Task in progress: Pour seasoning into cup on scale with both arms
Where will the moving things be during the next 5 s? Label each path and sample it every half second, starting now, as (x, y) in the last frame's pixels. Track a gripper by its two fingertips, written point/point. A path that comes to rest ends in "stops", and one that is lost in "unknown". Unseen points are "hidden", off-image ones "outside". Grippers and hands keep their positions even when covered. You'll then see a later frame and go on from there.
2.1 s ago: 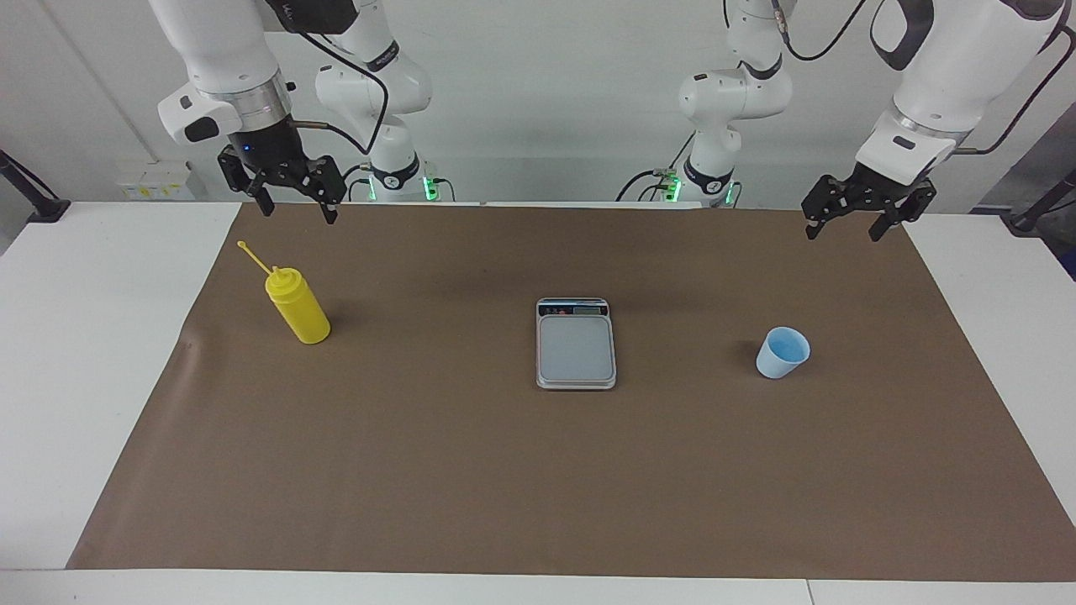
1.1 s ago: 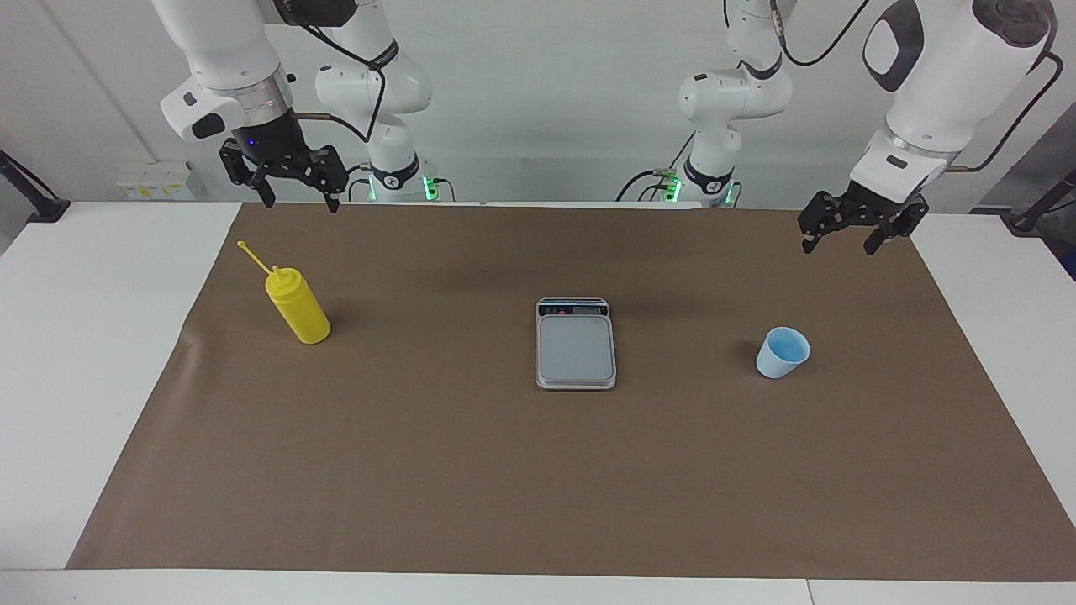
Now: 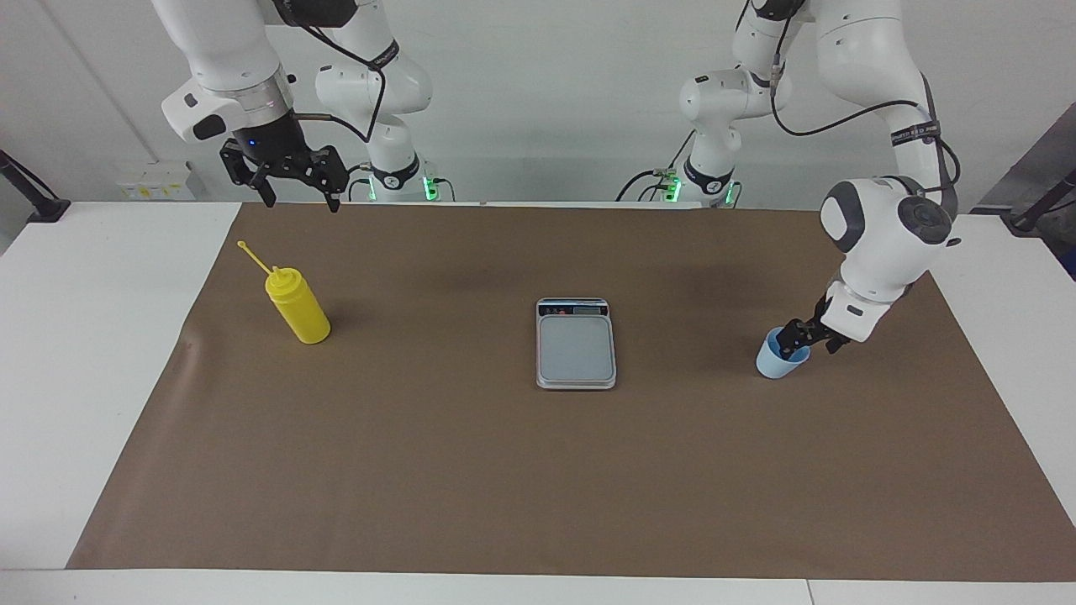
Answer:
light blue cup: (782, 351) (780, 353) (783, 358) (752, 341) (658, 324) (590, 324) (576, 330) stops
robot's left gripper: (789, 355)/(832, 349) (785, 360)/(811, 356) (797, 361)/(799, 361) (783, 344)/(785, 344) (666, 325)/(668, 325) (594, 332)/(596, 332) (594, 338)/(596, 338) (589, 339)/(591, 339) (579, 339)/(598, 338) (620, 331)/(667, 327) (692, 305)/(745, 303)
robot's right gripper: (274, 203)/(333, 208) (275, 203)/(334, 208) (276, 203)/(335, 208) (276, 203)/(335, 208) (276, 203)/(335, 208) (276, 203)/(335, 208) (276, 203)/(335, 208) (276, 203)/(335, 208) (276, 203)/(335, 208) (275, 201)/(334, 207) (266, 179)/(326, 184)

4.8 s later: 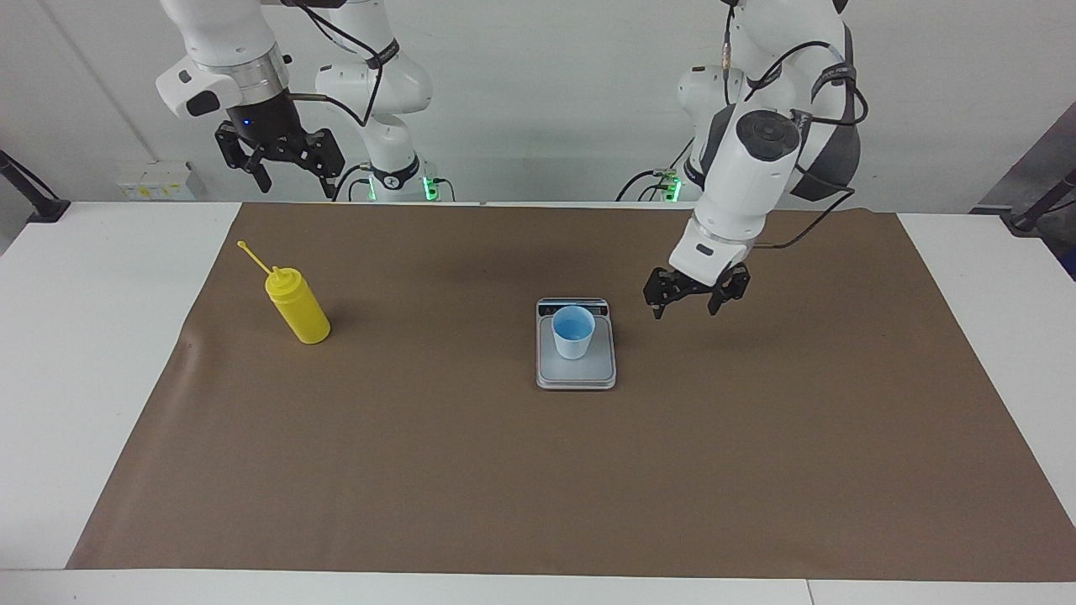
robot's left gripper: (661, 315)/(712, 311) (739, 284)/(794, 284) (793, 259)/(851, 260) (818, 236)/(878, 237) (820, 228)/(879, 229) (817, 232)/(874, 233) stops
robot's right gripper: (270, 190)/(329, 195) (259, 172)/(319, 178) (223, 195)/(266, 210) (216, 238)/(244, 259) (220, 270)/(239, 298) (235, 293)/(248, 324) (265, 299)/(273, 333) (288, 300)/(290, 336) (304, 290)/(304, 326) (307, 295)/(306, 320) (315, 285)/(313, 308)

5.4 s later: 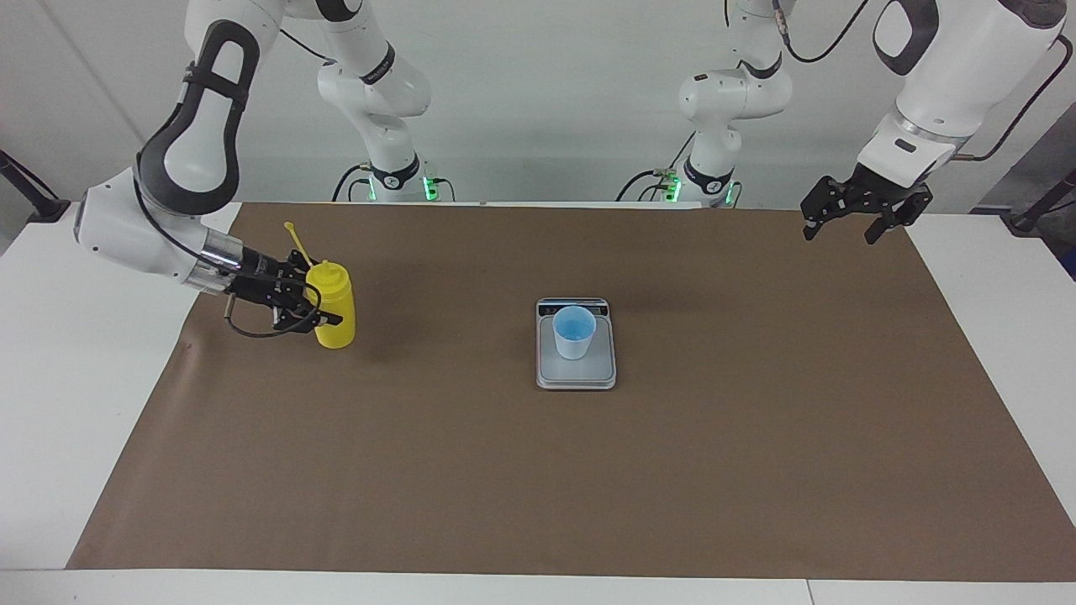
yellow squeeze bottle: (331, 302) (356, 309) (482, 338) (503, 344) (501, 350) (496, 355) (493, 349) stops
robot's right gripper: (346, 297)/(343, 321) (403, 315)/(398, 341) (489, 333)/(486, 358) (503, 342)/(507, 364) (501, 350)/(508, 371) (484, 356)/(494, 376) (491, 343)/(502, 363) (488, 345)/(501, 365) (493, 344)/(508, 363) stops

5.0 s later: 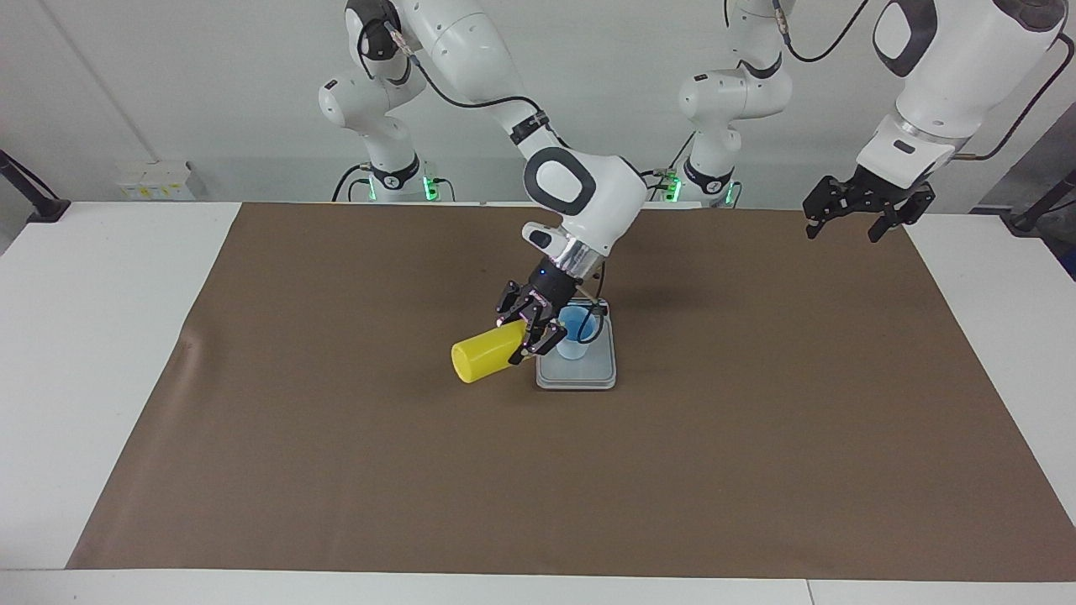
yellow squeeze bottle: (501, 346) (499, 344) (483, 334) (445, 316) (400, 304) (365, 302) (352, 306) (340, 305) (317, 305) (310, 305) (320, 300)
robot's right gripper: (496, 344)/(512, 363) (495, 343)/(510, 362) (484, 332)/(493, 352) (451, 309)/(451, 332) (397, 296)/(393, 321) (377, 297)/(377, 322) (353, 303)/(361, 324) (320, 291)/(336, 305) (295, 294)/(314, 304) (312, 298)/(332, 308) (319, 293)/(337, 304)

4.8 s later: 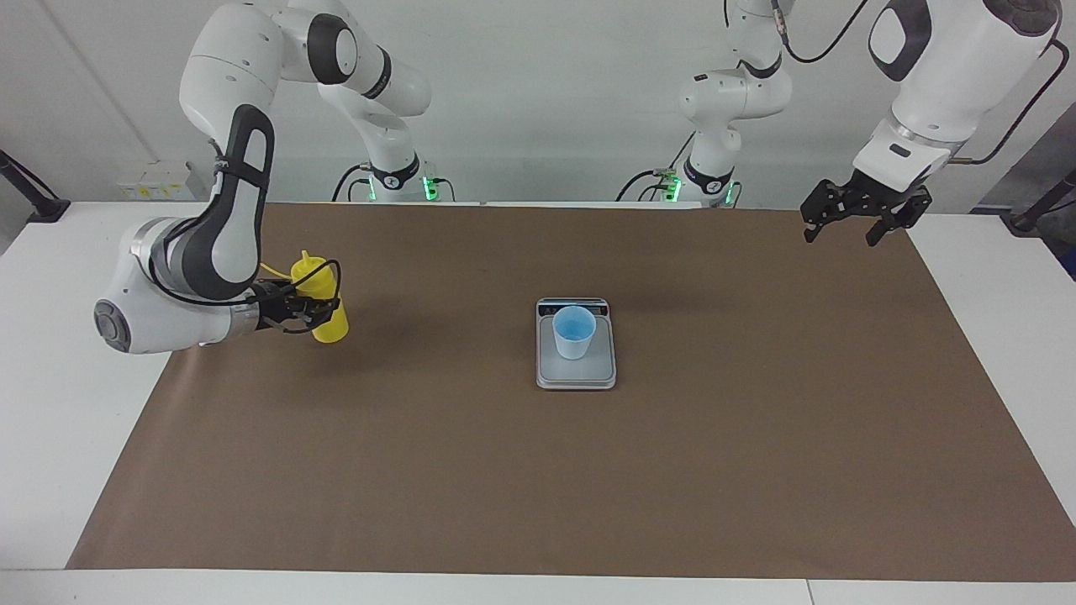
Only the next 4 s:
robot's right gripper: (318, 292)/(337, 304) (321, 294)/(339, 306) (306, 290)/(337, 310) (284, 289)/(318, 309) (270, 287)/(310, 306) (292, 291)/(342, 306) (301, 277)/(353, 288) (283, 259)/(338, 269) (266, 236)/(327, 244)

